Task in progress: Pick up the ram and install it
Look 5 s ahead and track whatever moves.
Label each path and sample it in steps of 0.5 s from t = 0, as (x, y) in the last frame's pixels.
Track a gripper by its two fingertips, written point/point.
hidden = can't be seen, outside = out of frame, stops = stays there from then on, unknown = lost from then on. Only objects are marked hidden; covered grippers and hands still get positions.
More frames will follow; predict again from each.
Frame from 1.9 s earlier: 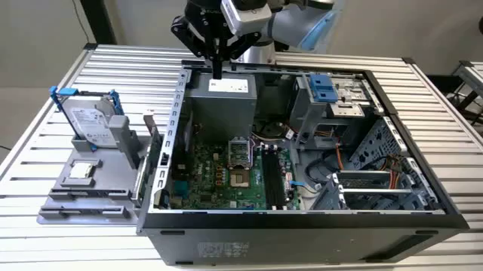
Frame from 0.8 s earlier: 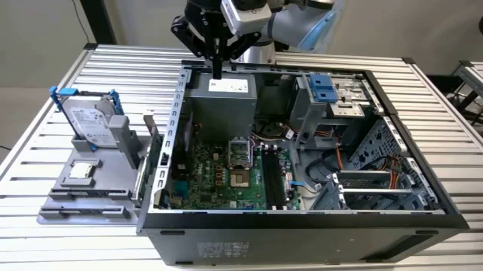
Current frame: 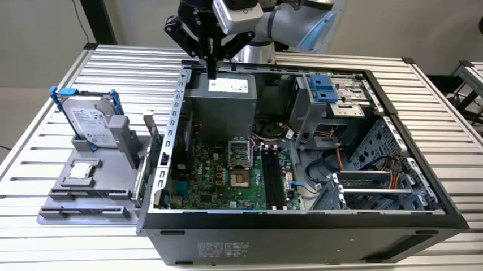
gripper: (213, 76)/(213, 76) (209, 76)/(209, 76) (204, 76)/(204, 76) (199, 75)/(199, 75) (193, 75)/(193, 75) (187, 75)/(187, 75) (181, 75)/(181, 75) (175, 75)/(175, 75) (169, 74)/(169, 74) (162, 74)/(162, 74) (155, 74)/(155, 74)

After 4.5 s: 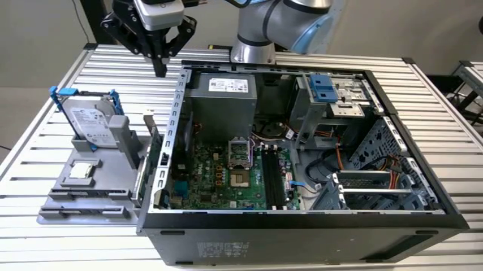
gripper: (162, 74)/(162, 74) (155, 74)/(155, 74) (148, 74)/(148, 74) (141, 73)/(141, 73) (134, 73)/(134, 73) (126, 73)/(126, 73) (118, 73)/(118, 73) (111, 73)/(111, 73) (105, 73)/(105, 73) (98, 72)/(98, 72) (91, 72)/(91, 72)

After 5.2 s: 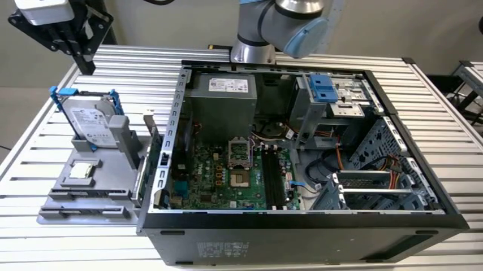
gripper: (88, 72)/(88, 72) (79, 72)/(79, 72) (72, 72)/(72, 72) (65, 72)/(65, 72) (64, 72)/(64, 72) (63, 73)/(63, 73) (62, 75)/(62, 75) (60, 77)/(60, 77) (58, 79)/(58, 79) (56, 82)/(56, 82) (54, 85)/(54, 85)

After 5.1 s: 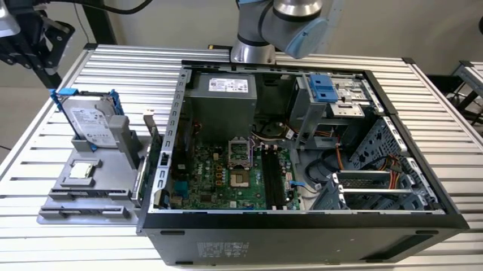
gripper: (54, 86)/(54, 86) (52, 88)/(52, 88) (49, 91)/(49, 91) (46, 95)/(46, 95) (42, 100)/(42, 100) (37, 107)/(37, 107) (32, 113)/(32, 113) (28, 119)/(28, 119) (23, 127)/(23, 127) (19, 133)/(19, 133) (18, 135)/(18, 135)

